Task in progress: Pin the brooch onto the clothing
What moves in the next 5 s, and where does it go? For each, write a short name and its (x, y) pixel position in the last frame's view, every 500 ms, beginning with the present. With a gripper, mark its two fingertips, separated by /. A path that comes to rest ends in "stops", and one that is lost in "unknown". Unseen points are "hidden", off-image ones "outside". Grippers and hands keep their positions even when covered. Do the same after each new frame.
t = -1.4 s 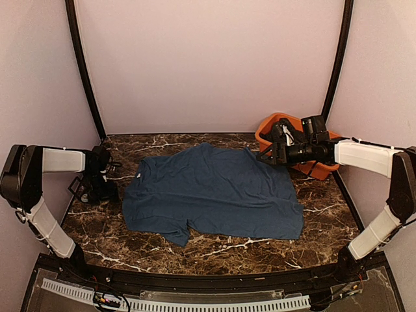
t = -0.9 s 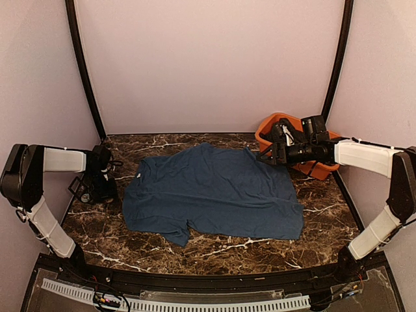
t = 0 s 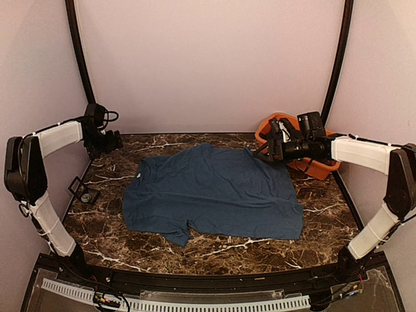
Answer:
round brooch: hidden hidden hidden hidden hidden (114, 165) (111, 161) (111, 159) (121, 158) (128, 158) (130, 157)
robot's left gripper: (100, 155)/(120, 146) (90, 157)/(107, 146) (95, 163)/(110, 153) (98, 163)/(109, 156) (108, 164)/(115, 161) (112, 166)/(119, 162) (105, 158)/(112, 154) (109, 160)/(113, 157) (119, 159)/(121, 159) (127, 159)/(128, 159) (133, 159)/(133, 158)
robot's right gripper: (253, 155)/(264, 156) (253, 155)/(264, 156) (251, 160)/(263, 160) (247, 164)/(260, 164) (232, 161)/(244, 161) (189, 154)/(197, 152) (191, 160)/(199, 158) (186, 158)/(193, 154) (171, 154)/(175, 151) (167, 158)/(170, 157) (170, 147)/(175, 149)

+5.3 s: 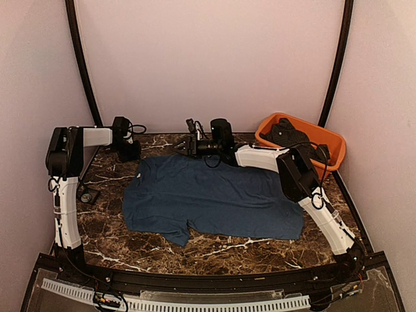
robot's left gripper: (141, 159)/(141, 159) (145, 156)/(145, 156) (148, 155)/(150, 154) (142, 159)/(151, 156) (133, 169)/(142, 166) (119, 176)/(136, 173) (112, 178)/(132, 174) (113, 182)/(134, 176) (114, 180)/(132, 176) (118, 178)/(133, 175) (121, 178)/(134, 176)
robot's right gripper: (171, 148)/(177, 152) (173, 145)/(181, 148) (186, 148)/(195, 153) (183, 153)/(192, 157) (183, 157)/(193, 161) (182, 155)/(192, 159) (183, 159)/(192, 161) (197, 166)/(206, 169) (202, 162)/(211, 166) (200, 159)/(209, 163) (198, 146)/(207, 149)

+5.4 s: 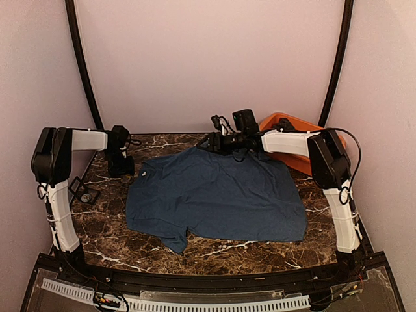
round brooch: (126, 178) (126, 179) (126, 180) (125, 180) (125, 181) (125, 181) (129, 182) (137, 178) (160, 178) (189, 176) (205, 193)
robot's left gripper: (121, 179)/(134, 177) (121, 180)/(133, 178) (121, 181)/(133, 180) (121, 182)/(132, 180) (122, 182)/(131, 181) (122, 182)/(132, 180) (125, 185)/(134, 183) (126, 177)/(135, 175) (159, 177)/(167, 175) (185, 175)/(191, 172) (194, 176)/(197, 171)
robot's right gripper: (197, 147)/(207, 150) (197, 147)/(207, 150) (198, 148)/(207, 151) (198, 147)/(207, 151) (197, 148)/(207, 151) (197, 148)/(207, 151) (195, 149)/(204, 152) (192, 151)/(201, 153) (200, 166)/(205, 160) (220, 181)/(219, 162) (209, 189)/(209, 162)

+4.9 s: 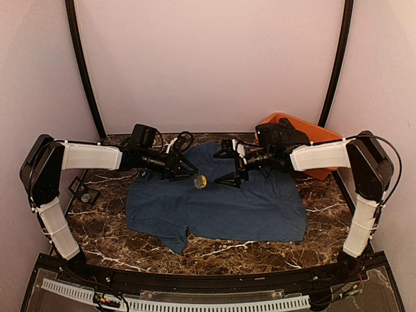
round brooch: (200, 182) (219, 226) (220, 230) (220, 231) hidden hidden hidden hidden (225, 200) (223, 204) (220, 205)
robot's left gripper: (193, 176)/(197, 171) (189, 179)/(195, 175) (174, 187)/(193, 187) (165, 184)/(186, 185) (164, 187)/(185, 187) (164, 187)/(185, 187) (166, 186)/(186, 186) (169, 164)/(187, 172) (192, 171)/(194, 197) (218, 181)/(213, 206) (222, 191)/(218, 207)
robot's right gripper: (215, 182)/(214, 158) (206, 189)/(211, 165) (211, 225)/(220, 208) (216, 235)/(227, 217) (216, 236)/(225, 221) (216, 236)/(224, 223) (217, 235)/(223, 225) (219, 226)/(225, 217) (225, 205)/(229, 200) (225, 209)/(228, 204) (223, 207)/(224, 203)

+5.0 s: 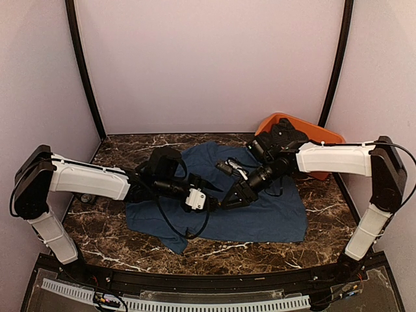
round brooch: (220, 205) (220, 204) (220, 205) (220, 203) (221, 189) (221, 168) (212, 160) (211, 162) stops
robot's left gripper: (222, 192)/(218, 207) (223, 196)/(220, 206) (222, 202)/(221, 204) (221, 205)/(221, 205) (217, 190)/(217, 190) (216, 170)/(216, 170) (208, 163)/(208, 163) (208, 166)/(208, 166) stops
robot's right gripper: (222, 207)/(224, 203) (222, 207)/(224, 202) (223, 207)/(225, 202) (223, 207)/(227, 200) (243, 174)/(255, 154) (230, 181)/(233, 166) (224, 170)/(226, 161) (220, 163)/(220, 155) (215, 164)/(215, 159) (214, 166)/(213, 163) (214, 167)/(213, 163)

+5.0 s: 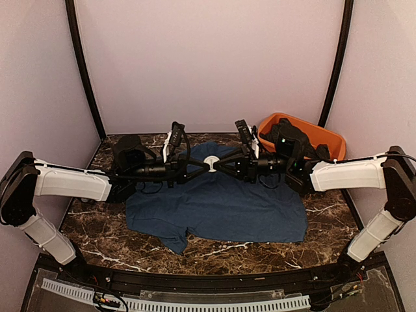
round brooch: (212, 164) (211, 164) (211, 165) (215, 169) (219, 188) (220, 192) (220, 192) (219, 192) (220, 191) (225, 183) (239, 165)
robot's left gripper: (209, 167)/(209, 167) (209, 167)/(209, 168) (208, 166)/(209, 172) (208, 152)/(209, 168) (217, 181)/(216, 196) (217, 189)/(217, 195) (218, 192)/(218, 193) (219, 192)/(219, 196) (216, 177)/(215, 188) (162, 132)/(179, 151) (142, 150)/(162, 168)
robot's right gripper: (214, 166)/(213, 163) (215, 165)/(215, 162) (215, 166)/(215, 165) (222, 177)/(222, 176) (221, 191)/(221, 191) (221, 191)/(221, 191) (221, 191)/(221, 191) (221, 192)/(221, 192) (221, 192)/(221, 191) (230, 177)/(231, 177) (240, 162)/(241, 162)

